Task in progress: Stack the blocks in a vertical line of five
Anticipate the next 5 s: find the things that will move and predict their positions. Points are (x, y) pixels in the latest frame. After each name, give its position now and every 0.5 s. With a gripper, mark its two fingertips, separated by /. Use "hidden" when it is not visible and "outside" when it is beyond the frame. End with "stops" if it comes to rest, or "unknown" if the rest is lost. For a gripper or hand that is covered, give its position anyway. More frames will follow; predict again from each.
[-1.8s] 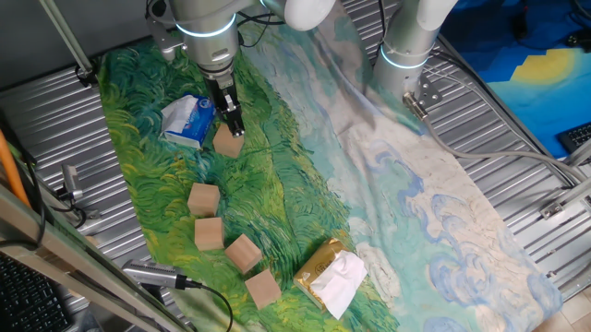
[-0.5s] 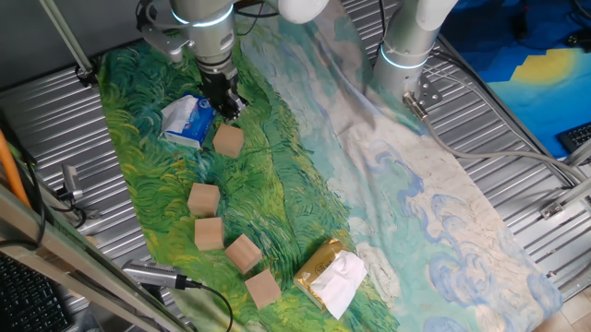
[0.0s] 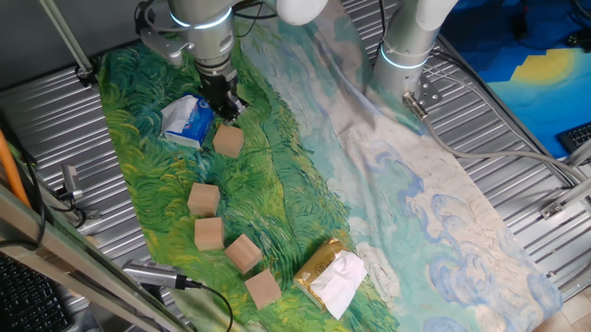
gripper: (228, 123)/(228, 123) (228, 139)/(228, 139) (237, 176)/(237, 176) (257, 210)/(257, 210) (257, 212)/(257, 212) (257, 211)/(257, 211) (258, 211)/(258, 211) (258, 213)/(258, 213) (264, 243)/(261, 240) (271, 262)/(258, 250) (269, 275)/(258, 262)

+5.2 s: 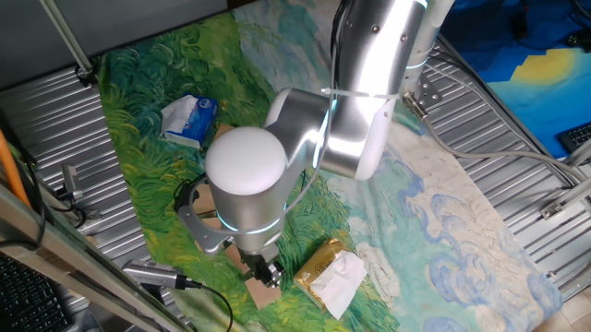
gripper: (267, 278)/(256, 265) (269, 283)/(253, 265) (271, 285)/(253, 265) (271, 285)/(254, 265) (271, 285)/(253, 265) (271, 285)/(252, 267) (272, 284)/(253, 266) (271, 285)/(252, 267) (270, 287)/(252, 268) (271, 290)/(254, 271) (274, 294)/(252, 269)

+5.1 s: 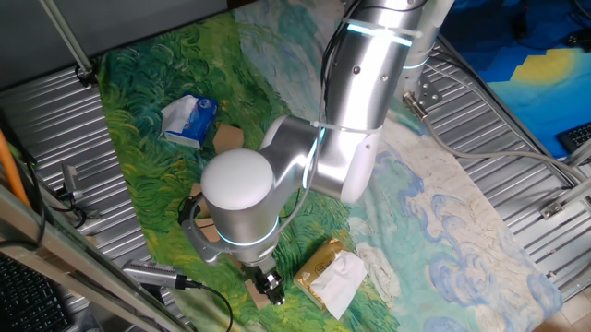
wooden cube block: (263, 289) (263, 289) (263, 289) (263, 289) (263, 289) (263, 289) (263, 289) (264, 263) (264, 238) (261, 225) (260, 217)
gripper: (274, 296)/(253, 270) (273, 300)/(256, 277) (273, 297)/(258, 277) (273, 297)/(258, 277) (273, 297)/(258, 277) (273, 297)/(258, 277) (272, 297)/(257, 277) (277, 260)/(260, 242) (277, 242)/(258, 225) (272, 217)/(252, 202) (270, 219)/(251, 205)

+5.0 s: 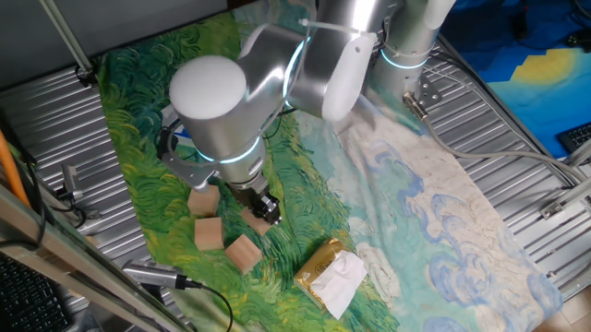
wooden cube block: (260, 217) (259, 216) (258, 215) (257, 211) (251, 193) (240, 175) (236, 163) (235, 156) stops
gripper: (270, 219)/(251, 205) (269, 220)/(251, 204) (268, 221)/(252, 203) (268, 220)/(253, 202) (261, 197)/(244, 182) (248, 176)/(230, 164) (245, 161)/(226, 152) (247, 155)/(227, 146) stops

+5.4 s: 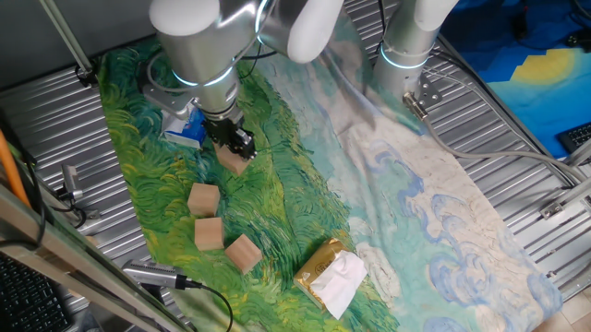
wooden cube block: (234, 157) (226, 142) (223, 134) (223, 131) (223, 128) stops
gripper: (245, 158)/(226, 147) (237, 142)/(218, 132) (230, 132)/(211, 124) (231, 126)/(210, 119) (235, 127)/(214, 122) stops

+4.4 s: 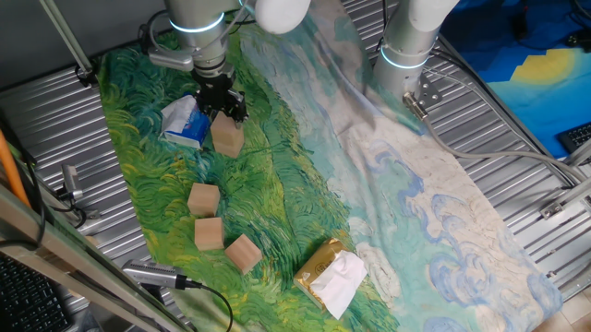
gripper: (237, 126)/(217, 122) (238, 126)/(217, 122) (238, 126)/(217, 122) (238, 126)/(217, 122) (237, 126)/(217, 122) (237, 126)/(216, 122) (237, 126)/(215, 122) (239, 119)/(211, 114) (232, 115)/(209, 109) (229, 143)/(217, 138) (236, 175)/(227, 170)

